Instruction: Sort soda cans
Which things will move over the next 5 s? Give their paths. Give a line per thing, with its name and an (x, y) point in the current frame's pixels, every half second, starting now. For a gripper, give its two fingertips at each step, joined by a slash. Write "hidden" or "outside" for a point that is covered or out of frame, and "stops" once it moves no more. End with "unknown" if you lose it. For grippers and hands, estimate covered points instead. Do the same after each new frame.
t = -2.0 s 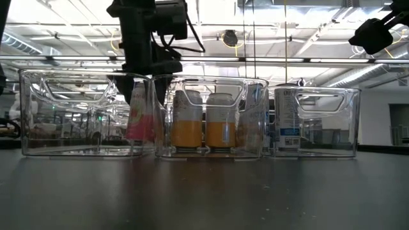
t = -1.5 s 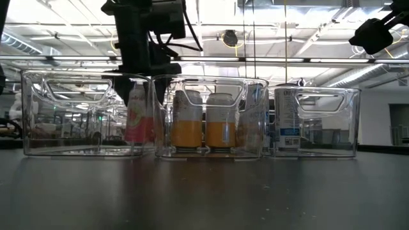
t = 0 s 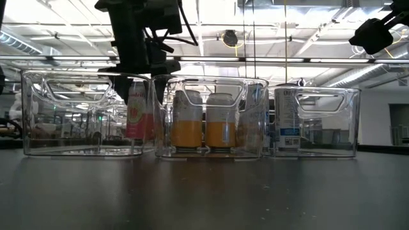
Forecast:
pink and white soda can: (137, 111) (137, 111) (138, 115) (139, 119) stops
robot's left gripper: (136, 110)/(160, 109) (135, 110)/(159, 109) (137, 110)/(161, 109) (136, 118)/(160, 117) (132, 121)/(158, 119) (130, 83)/(155, 68) (121, 57)/(144, 29) (77, 39)/(110, 4) outside outside outside
robot's right gripper: (395, 5)/(351, 42) (395, 5)/(351, 41) (395, 5)/(351, 41) (395, 5)/(351, 41) (395, 5)/(351, 41) (395, 4)/(351, 41) (395, 4)/(351, 41) outside/(355, 39) stops

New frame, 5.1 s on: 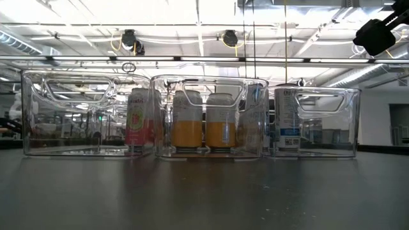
robot's left gripper: outside (18, 3)/outside outside outside outside outside stops

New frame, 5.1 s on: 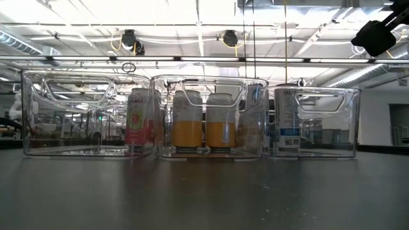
pink and white soda can: hidden hidden (52, 20) (89, 55) (103, 86) (107, 111) (106, 116) (107, 118) stops
robot's left gripper: outside outside (13, 7)/outside (85, 48)/(97, 31) (104, 82)/(106, 73) (107, 101)/(107, 96) (107, 108)/(105, 103) (110, 109)/(108, 105) (111, 109)/(107, 105) (110, 88)/(107, 80) (100, 50)/(96, 33)
robot's right gripper: (397, 1)/(354, 42) (397, 3)/(354, 44) (398, 8)/(356, 47) (398, 11)/(356, 49) (396, 11)/(356, 50) (388, 15)/(353, 52) stops

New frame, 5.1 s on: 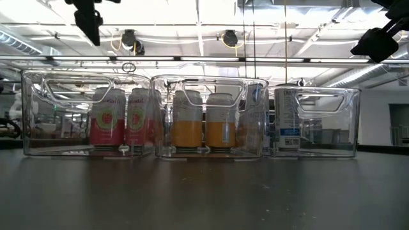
robot's left gripper: (98, 46)/(95, 27) (102, 25)/outside (112, 29)/(98, 1) (116, 26)/outside (119, 36)/(102, 7) (119, 48)/(96, 22) (119, 62)/(100, 39) (105, 41)/(73, 15) (105, 52)/(73, 30) stops
robot's right gripper: (387, 15)/(353, 52) (377, 7)/(344, 42) (349, 17)/(324, 44) (336, 34)/(312, 60) (333, 44)/(314, 70) (328, 50)/(313, 75) (328, 50)/(313, 75) (327, 55)/(312, 79) (331, 54)/(313, 78) stops

